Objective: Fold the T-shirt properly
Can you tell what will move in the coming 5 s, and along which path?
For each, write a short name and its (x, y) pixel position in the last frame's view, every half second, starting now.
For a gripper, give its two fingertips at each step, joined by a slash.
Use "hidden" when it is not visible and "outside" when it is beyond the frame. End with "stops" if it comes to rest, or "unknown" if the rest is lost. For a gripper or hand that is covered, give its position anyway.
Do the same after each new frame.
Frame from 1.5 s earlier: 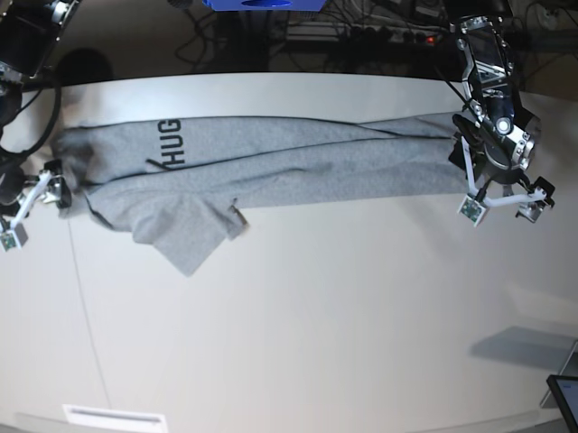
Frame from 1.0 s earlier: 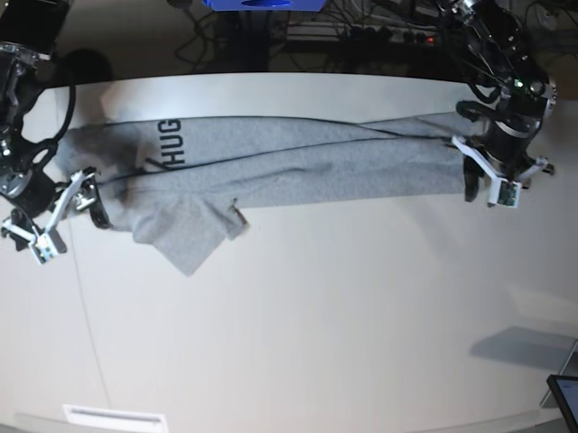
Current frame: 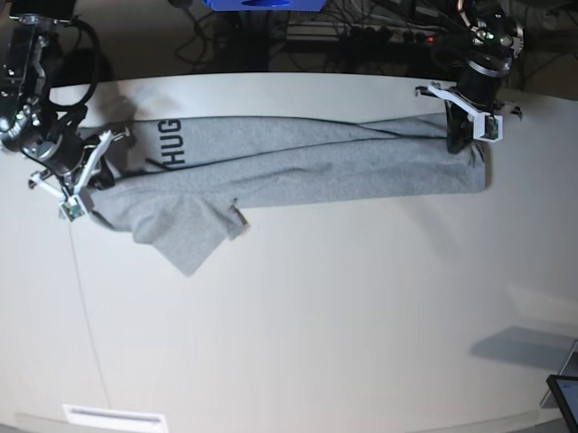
grey T-shirt with black lettering: (256, 172) (254, 182) (252, 191) stops
robot's left gripper: (447, 144)/(447, 144) (451, 146)/(451, 146) (443, 177)/(443, 177) (452, 178)/(452, 178) (474, 203)/(473, 203) (470, 197)/(469, 197) (480, 187)/(479, 187) (479, 184)/(479, 184) (478, 179)/(478, 179) stops
robot's right gripper: (108, 185)/(108, 185) (110, 174)/(110, 174) (112, 188)/(112, 188) (105, 190)/(105, 190) (80, 234)/(80, 234) (188, 264)/(149, 295) (215, 281)/(181, 304) (224, 270)/(192, 288) (210, 282)/(179, 302) (212, 279)/(181, 295) (197, 281)/(196, 282)

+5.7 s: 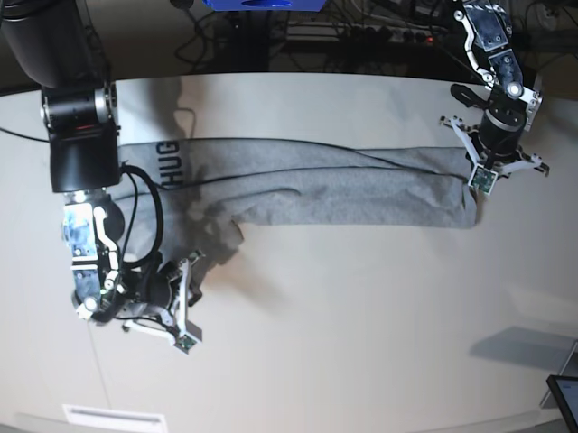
robot's left gripper: (477, 180)/(477, 180) (476, 181)/(476, 181) (476, 181)/(476, 181) (476, 181)/(476, 181) (476, 179)/(475, 179) (473, 182)/(473, 182) (542, 155)/(507, 158) (533, 145)/(502, 150) (535, 169)/(507, 175) (530, 183)/(500, 185) (528, 170)/(496, 172)
robot's right gripper: (192, 294)/(190, 295) (150, 272)/(148, 273) (141, 223)/(139, 224) (125, 188)/(123, 189) (126, 189)/(124, 190) (139, 196)/(103, 213) (182, 167)/(147, 191) (178, 154)/(147, 184) (207, 160)/(175, 189) (242, 192)/(242, 192) (218, 196)/(218, 196)

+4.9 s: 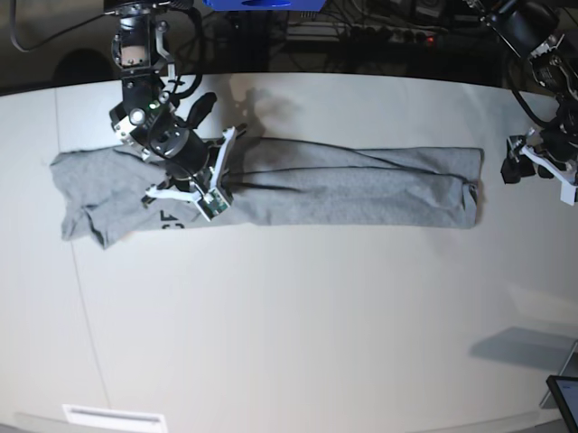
grey T-shirt with black lettering: (255, 187) (255, 187) (255, 187) (255, 187) (255, 187) (255, 187) (253, 186) (242, 185) (229, 185) (215, 185) (209, 186)
robot's left gripper: (533, 172)/(501, 174) (508, 167)/(475, 165) (503, 171)/(473, 173) (494, 181)/(469, 188) (476, 185)/(451, 189) (448, 194)/(422, 195) (435, 186)/(428, 187) (423, 182)/(419, 181) (345, 195)/(341, 193) (300, 194)/(296, 192) (275, 193)/(271, 191)
robot's right gripper: (221, 199)/(221, 199) (221, 180)/(221, 181) stops

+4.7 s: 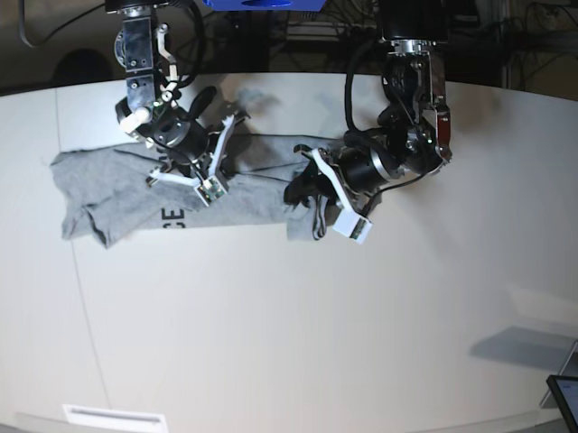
grey T-shirt with black lettering: (211, 186) (207, 186) (206, 186) (205, 187) (204, 187) (207, 187) (210, 187) (232, 187) (259, 188) (265, 188) (265, 188)
robot's left gripper: (286, 194)/(282, 192) (274, 192)/(270, 190) (260, 210)/(243, 198) (264, 222)/(242, 204) (310, 201)/(310, 201) (299, 189)/(299, 188) (304, 181)/(304, 181) (341, 180)/(341, 180) (373, 182)/(373, 181) (382, 191)/(382, 191) (414, 177)/(413, 176)
robot's right gripper: (223, 176)/(222, 176) (222, 177)/(222, 178) (219, 177)/(218, 178) (218, 177)/(218, 178) (214, 178)/(213, 178) (214, 178)/(213, 178) (208, 179)/(208, 180) (171, 217)/(145, 226) (109, 214)/(82, 209) (108, 192)/(92, 179) (123, 194)/(108, 181)

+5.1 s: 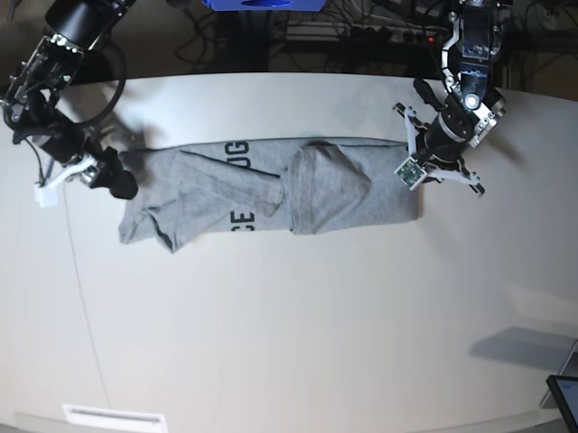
grey T-shirt with black lettering: (265, 188) (265, 188) (266, 188) (266, 188) (266, 188) (266, 188) (266, 188) (266, 192) (266, 192) (246, 194) (233, 197)
robot's left gripper: (414, 176)/(414, 175) (414, 175)/(413, 175) (413, 174)/(412, 174) (477, 177)/(477, 176) (469, 152)/(469, 152) (435, 168)/(435, 168) (418, 173)/(418, 173) (418, 174)/(418, 174) (400, 177)/(400, 177) (376, 180)/(376, 180) (337, 179)/(337, 179)
robot's right gripper: (129, 194)/(114, 182) (149, 194)/(133, 184) (168, 199)/(151, 190) (162, 197)/(157, 195) (160, 196)/(159, 196) (160, 196)/(159, 195) (160, 196)/(159, 195) (151, 207)/(149, 206) (165, 206)/(164, 206) (172, 212)/(171, 212) (179, 212)/(177, 213)

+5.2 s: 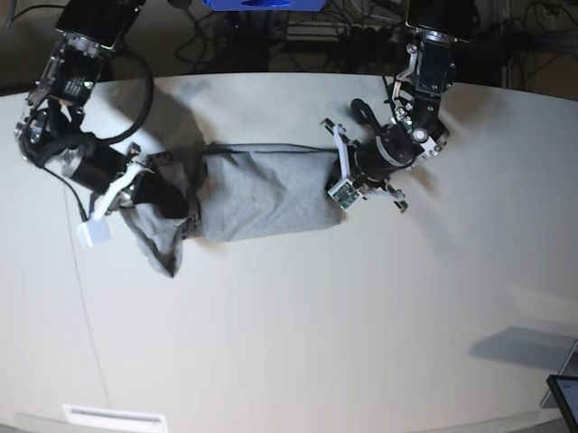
robot's left gripper: (328, 180)/(327, 180) (300, 185)/(300, 185) (287, 182)/(287, 182) (286, 182)/(286, 181) (286, 181)/(286, 181) (291, 180)/(291, 180) (298, 176)/(298, 176) (299, 176)/(299, 176) (300, 176)/(299, 176) (299, 176)/(299, 176) (309, 174)/(309, 174)
robot's right gripper: (182, 213)/(181, 214) (187, 216)/(186, 216) (215, 209)/(213, 210) (218, 210)/(215, 211) (241, 208)/(227, 213) (275, 183)/(261, 191) (206, 213)/(192, 221) (177, 208)/(177, 208) (203, 198)/(203, 198) (265, 195)/(265, 196) (284, 183)/(284, 183)

